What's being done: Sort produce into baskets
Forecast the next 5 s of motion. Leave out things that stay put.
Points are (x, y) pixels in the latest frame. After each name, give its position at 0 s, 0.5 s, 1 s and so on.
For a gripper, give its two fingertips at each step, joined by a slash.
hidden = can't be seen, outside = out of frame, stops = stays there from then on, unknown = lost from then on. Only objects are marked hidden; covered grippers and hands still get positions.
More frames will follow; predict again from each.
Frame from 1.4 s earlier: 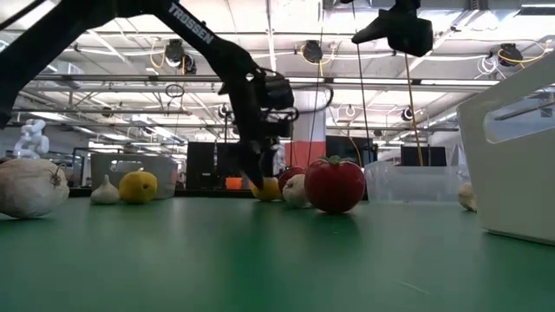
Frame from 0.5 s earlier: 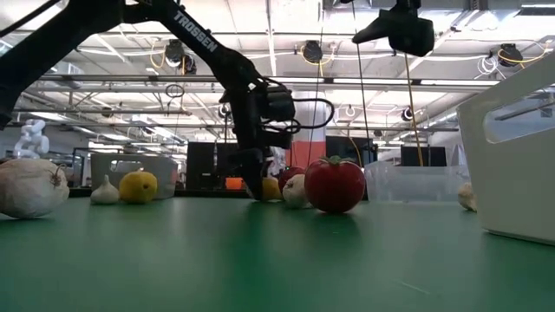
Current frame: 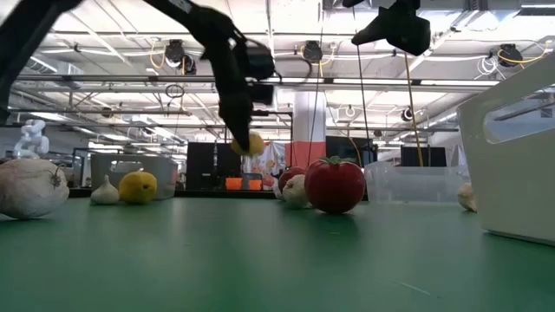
yellow lemon: (248, 145) (209, 145) (169, 145) (146, 145) hidden hidden hidden hidden hidden hidden hidden
robot's left gripper: (246, 150)/(245, 149) (172, 127)/(177, 124) (135, 153)/(147, 153) (143, 152)/(158, 151) (139, 155)/(160, 153) (167, 117)/(180, 103) (179, 97)/(151, 82) (162, 148)/(135, 144) (156, 176)/(133, 181) (150, 189)/(126, 197) (148, 194)/(129, 201)
robot's right gripper: (346, 8)/(353, 42) (337, 17)/(343, 46) (326, 17)/(333, 45) (325, 16)/(333, 44) (325, 16)/(334, 44) (326, 16)/(333, 44) (327, 17)/(333, 43) (328, 17)/(334, 44) stops

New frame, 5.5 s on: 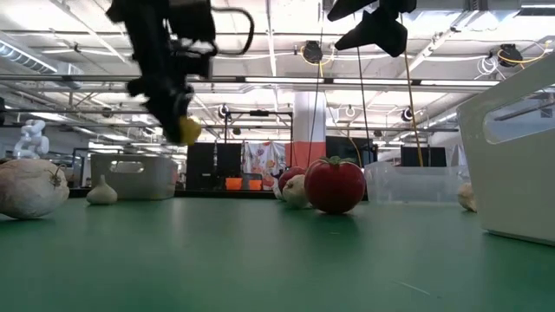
yellow lemon: (183, 131) (147, 123) (135, 146) hidden hidden hidden hidden hidden hidden hidden hidden
red tomato: (335, 185) (335, 185) (335, 185) (335, 185) (335, 185) (335, 185) (335, 185) (335, 185) (341, 172) (347, 159) (367, 143)
robot's left gripper: (186, 137)/(180, 140) (145, 129)/(159, 130) (134, 149)/(149, 151) (129, 150)/(150, 155) (152, 148)/(173, 145) (223, 102)/(233, 86) (227, 95)/(231, 80) (211, 110)/(214, 97) (209, 124)/(210, 110) (214, 119)/(215, 105) (217, 116)/(221, 102)
robot's right gripper: (330, 21)/(336, 47) (329, 22)/(335, 48) (326, 18)/(332, 45) (326, 18)/(332, 45) (326, 18)/(333, 45) (326, 16)/(333, 43) (318, 69)/(322, 93) (311, 137)/(320, 147) (319, 192)/(327, 187) (322, 190)/(331, 194) (351, 138)/(360, 142)

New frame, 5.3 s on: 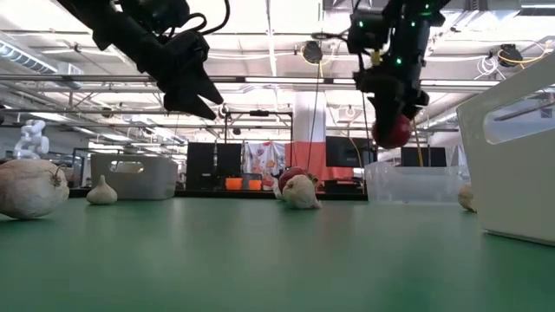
red tomato: (391, 131) (394, 144) (397, 159) (403, 176) (411, 185) (422, 185) (433, 185) (434, 185) (437, 185) stops
robot's left gripper: (215, 118)/(221, 101) (214, 119)/(224, 98) (214, 116)/(226, 94) (213, 115)/(226, 92) (213, 115)/(225, 93) (215, 116)/(223, 101) (226, 129)/(227, 116) (240, 126)/(237, 108) (239, 128)/(238, 107) (244, 123)/(250, 100) (244, 123)/(253, 100)
robot's right gripper: (380, 139)/(393, 140) (385, 147)/(404, 147) (382, 166)/(401, 166) (382, 169)/(403, 170) (386, 168)/(413, 170) (382, 134)/(409, 137) (402, 102)/(439, 106) (460, 133)/(516, 125) (492, 173)/outside (499, 199)/outside (477, 177)/(517, 181)

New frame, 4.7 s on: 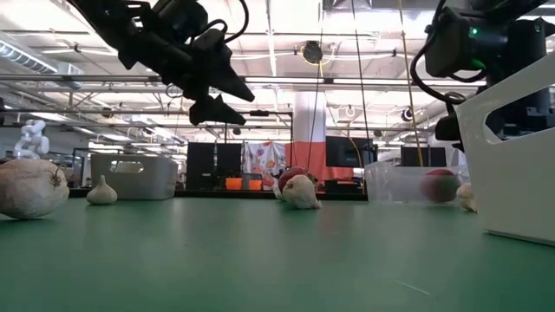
red tomato: hidden (460, 131) (414, 114) (417, 135) (421, 156) (429, 173) (437, 185) stops
red tomato: hidden hidden hidden hidden hidden hidden hidden hidden hidden (0, 186) (15, 169)
robot's left gripper: (245, 122)/(252, 99) (244, 123)/(253, 100) (244, 124)/(253, 100) (243, 125)/(253, 103) (243, 125)/(253, 104) (243, 125)/(253, 104) (232, 118)/(241, 96) (143, 88)/(119, 44) outside outside outside
robot's right gripper: (499, 201)/(551, 201) (440, 139)/(474, 146) (399, 123)/(423, 124) (400, 162)/(420, 159) (410, 173)/(431, 166) (412, 174)/(434, 166) (374, 136)/(398, 137) (323, 93)/(340, 107) (307, 73)/(321, 90) stops

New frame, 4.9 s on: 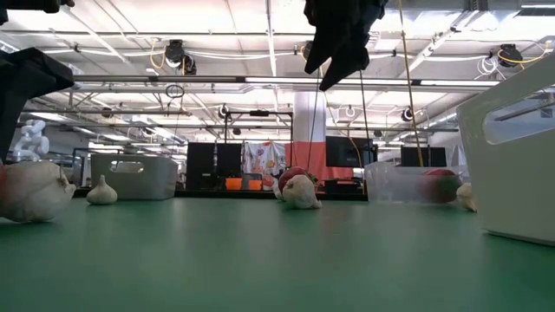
red tomato: (0, 186) (74, 100) (148, 14) (262, 43) (355, 85) (394, 125) (391, 155) (397, 173) (396, 185) stops
robot's left gripper: outside outside (160, 19)/outside (257, 45)/(263, 29) (352, 82)/(366, 66) (385, 126)/(402, 118) (383, 137)/(400, 132) (377, 136)/(398, 129) (318, 91)/(330, 84) (237, 40)/(244, 28) (156, 63)/(158, 38)
robot's right gripper: (309, 72)/(322, 89) (309, 72)/(322, 89) (315, 75)/(335, 94) (351, 50)/(375, 68) (398, 35)/(430, 50) (414, 41)/(448, 52) (414, 41)/(448, 52) (413, 40)/(446, 52) (395, 34)/(425, 51) (309, 62)/(337, 82) (290, 129)/(318, 137)

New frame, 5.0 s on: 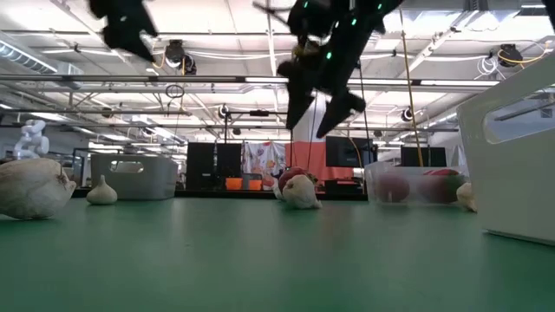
red tomato: (294, 182) (298, 183) (303, 183) (307, 184) (310, 185) (347, 153) (377, 132) (386, 151) (395, 170) (403, 185) (403, 185)
robot's left gripper: (156, 63)/(158, 38) (91, 135)/(82, 112) (60, 182)/(44, 177) (59, 182)/(43, 178) (60, 182)/(44, 177) (60, 182)/(44, 177) (67, 179)/(50, 177) (93, 168)/(73, 173) (103, 163)/(85, 165) (169, 88)/(163, 51) (182, 57)/(175, 7)
robot's right gripper: (290, 129)/(318, 137) (282, 168)/(308, 171) (287, 181)/(312, 182) (294, 195)/(318, 192) (300, 186)/(318, 184) (329, 146)/(343, 146) (374, 133)/(388, 130) (391, 160)/(406, 157) (393, 166)/(410, 162) (392, 169)/(414, 164) (369, 124)/(392, 134)

